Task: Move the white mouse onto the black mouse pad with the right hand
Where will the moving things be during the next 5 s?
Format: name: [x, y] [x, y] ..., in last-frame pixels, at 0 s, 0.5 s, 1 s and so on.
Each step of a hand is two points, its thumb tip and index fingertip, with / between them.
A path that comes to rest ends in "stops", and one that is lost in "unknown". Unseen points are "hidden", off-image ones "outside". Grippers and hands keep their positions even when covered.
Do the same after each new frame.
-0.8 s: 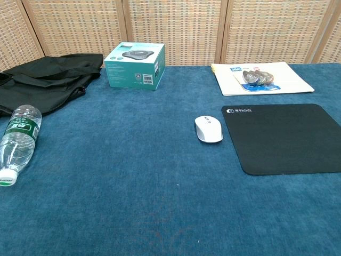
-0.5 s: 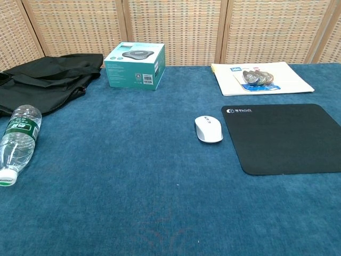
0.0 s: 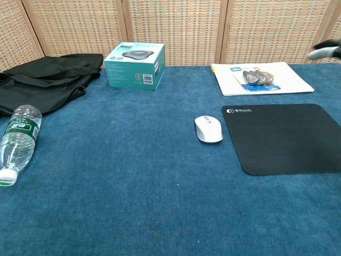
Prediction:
white computer mouse: [208, 129] [208, 129] [206, 129] [203, 128] [199, 128] [199, 128] [203, 129] [216, 123] [242, 114] [300, 116] [299, 132]
right robot hand: [340, 99]/[308, 57] [286, 124]/[249, 81] [244, 132]/[209, 89] [208, 132]/[177, 90] [194, 124]/[164, 83] [214, 137]/[172, 104] [222, 145]/[184, 123] [231, 137]/[200, 124] [258, 124]/[227, 118] [318, 122]/[281, 123] [320, 135]/[279, 137]

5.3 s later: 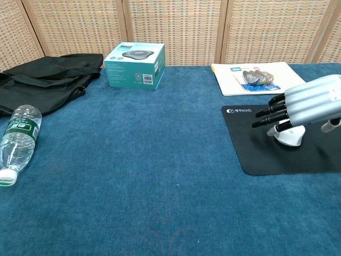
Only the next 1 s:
right robot hand: [323, 130]/[269, 134] [336, 105]/[276, 98] [340, 56]/[338, 36]

